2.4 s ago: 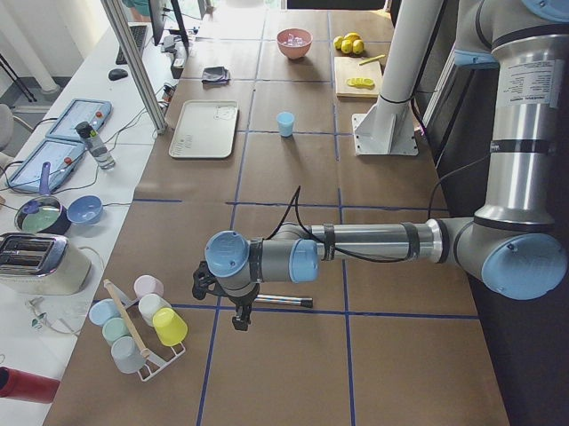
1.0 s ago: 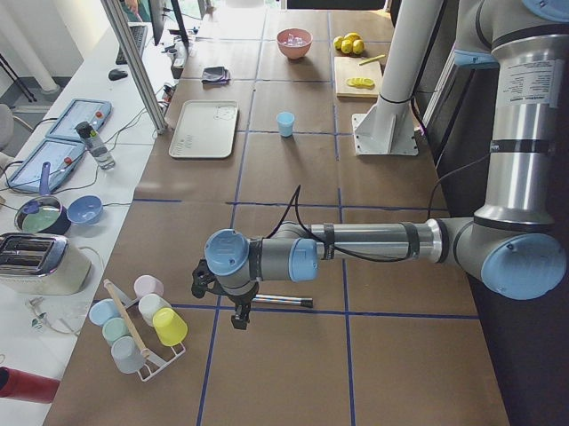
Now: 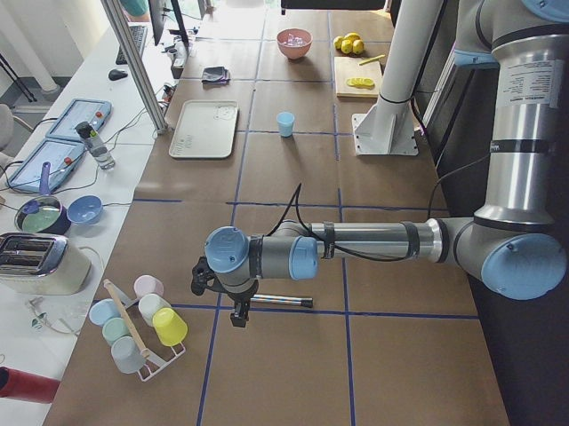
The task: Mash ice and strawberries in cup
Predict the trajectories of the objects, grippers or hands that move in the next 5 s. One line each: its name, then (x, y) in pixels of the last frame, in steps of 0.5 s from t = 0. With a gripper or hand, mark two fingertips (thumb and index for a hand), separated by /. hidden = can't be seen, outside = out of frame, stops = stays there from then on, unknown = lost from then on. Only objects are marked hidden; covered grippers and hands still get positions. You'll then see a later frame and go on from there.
robot's right gripper: (282, 14)/(285, 8) (287, 24)/(289, 17) (289, 29)/(291, 23) (290, 31)/(291, 27) (291, 33)/(292, 30) (290, 35)/(291, 31) stops

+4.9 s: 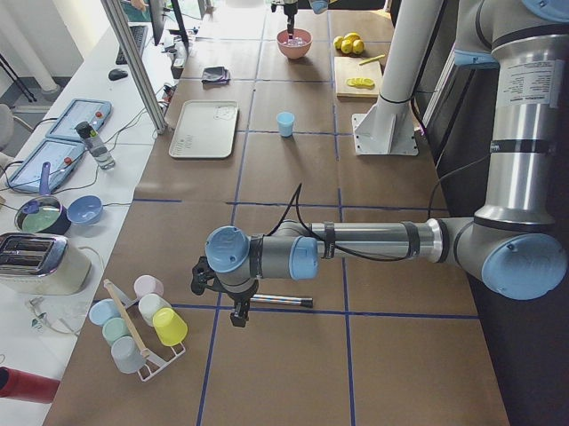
ice cube: (291, 40) (290, 38) (290, 36) (289, 35) (284, 39) (279, 44) (277, 57) (279, 79) (281, 102) (284, 113) hidden
robot's right gripper: (290, 38)/(291, 34) (290, 38)/(290, 34) (290, 38)/(290, 35) (288, 34)/(289, 32) (287, 25)/(287, 22) (277, 30)/(277, 28) (273, 60)/(274, 57) (275, 90)/(276, 87) (280, 107)/(281, 103) (284, 112)/(284, 109) (285, 114)/(285, 110)

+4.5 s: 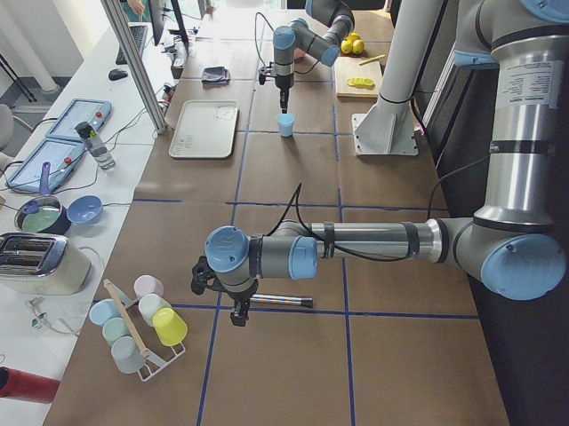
robot's left gripper: (246, 317)/(253, 285) (246, 317)/(253, 284) (246, 317)/(253, 284) (242, 311)/(250, 279) (240, 306)/(249, 274) stops
robot's right gripper: (284, 112)/(284, 109) (285, 114)/(285, 110) (283, 116)/(284, 108) (279, 111)/(280, 99) (278, 76)/(279, 66) (280, 47)/(279, 37) (285, 39)/(282, 30) (288, 39)/(285, 31) (290, 42)/(288, 34) stops

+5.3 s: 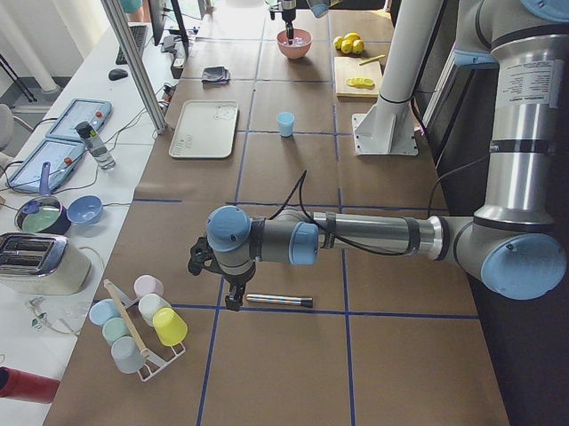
ice cube: (292, 43) (292, 43) (292, 43) (290, 41) (288, 40) (284, 53) (279, 65) (282, 88) (285, 109) stops
green-handled reacher tool: hidden hidden hidden hidden hidden hidden hidden hidden (57, 22) (56, 28) (56, 34)
hand on the left: outside outside outside outside outside outside (43, 27)/(44, 35) (41, 33)/(41, 42) (39, 41)/(38, 49) (39, 49)/(39, 57) (40, 57)/(40, 66)
robot's right gripper: (290, 44)/(288, 37) (290, 45)/(288, 38) (291, 45)/(289, 39) (290, 44)/(290, 41) (288, 36)/(287, 34) (277, 37)/(276, 35) (277, 63)/(276, 61) (283, 95)/(282, 92) (283, 109)/(283, 106) stops

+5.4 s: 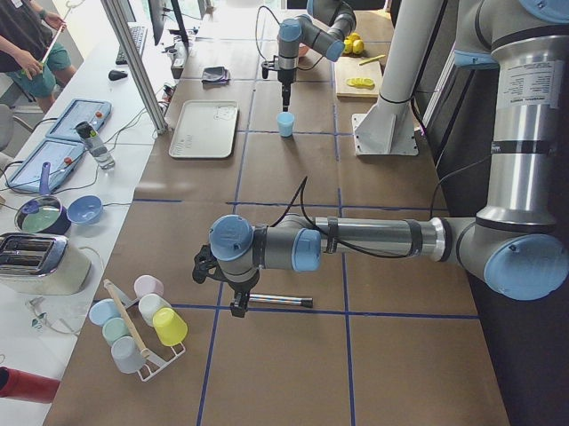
robot's right gripper: (284, 110)/(284, 98) (282, 78)/(283, 67) (286, 51)/(285, 41) (293, 42)/(292, 33) (295, 37)/(293, 28) (296, 39)/(294, 30) (296, 41)/(295, 33) (298, 43)/(296, 35) (299, 44)/(297, 38) stops

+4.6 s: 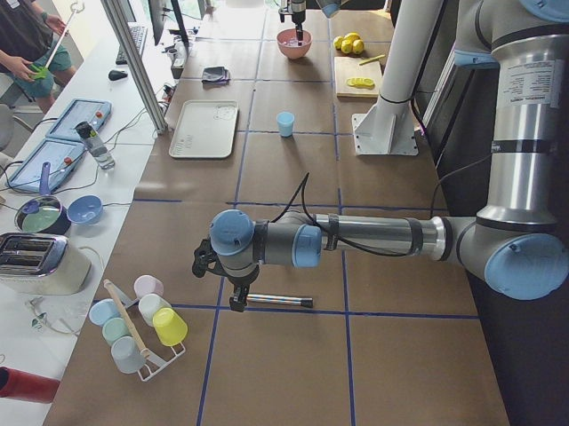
ice cube: (300, 43) (299, 42) (296, 41) (287, 48) (287, 71) (290, 103) (290, 113) (288, 114) (287, 114) hidden hidden
green-handled reacher tool: (58, 44) (57, 44) (56, 42) (55, 41) (55, 41) (54, 40) (53, 31) (51, 19) (50, 10) hidden hidden
hand on the left: (32, 63)/(37, 74) (31, 62)/(36, 76) (31, 63)/(36, 79) (30, 64)/(35, 80) (28, 64)/(33, 80) (27, 64)/(30, 79) (27, 52)/(29, 65) (29, 35)/(28, 44) (29, 21)/(27, 28) outside outside
hand on the right: (64, 24)/(68, 31) (63, 24)/(67, 31) (62, 23)/(65, 30) (61, 22)/(64, 29) (60, 21)/(64, 28) (60, 20)/(63, 27) (60, 14)/(64, 20) (61, 7)/(65, 11) (61, 1)/(66, 4) outside outside
robot's right gripper: (299, 44)/(298, 38) (299, 43)/(298, 40) (296, 35)/(296, 33) (286, 39)/(285, 37) (285, 77)/(285, 74) (289, 108)/(289, 105) (289, 112)/(289, 109) (287, 113)/(287, 110) (286, 114)/(286, 110) (285, 116)/(286, 110) (283, 112)/(284, 101)

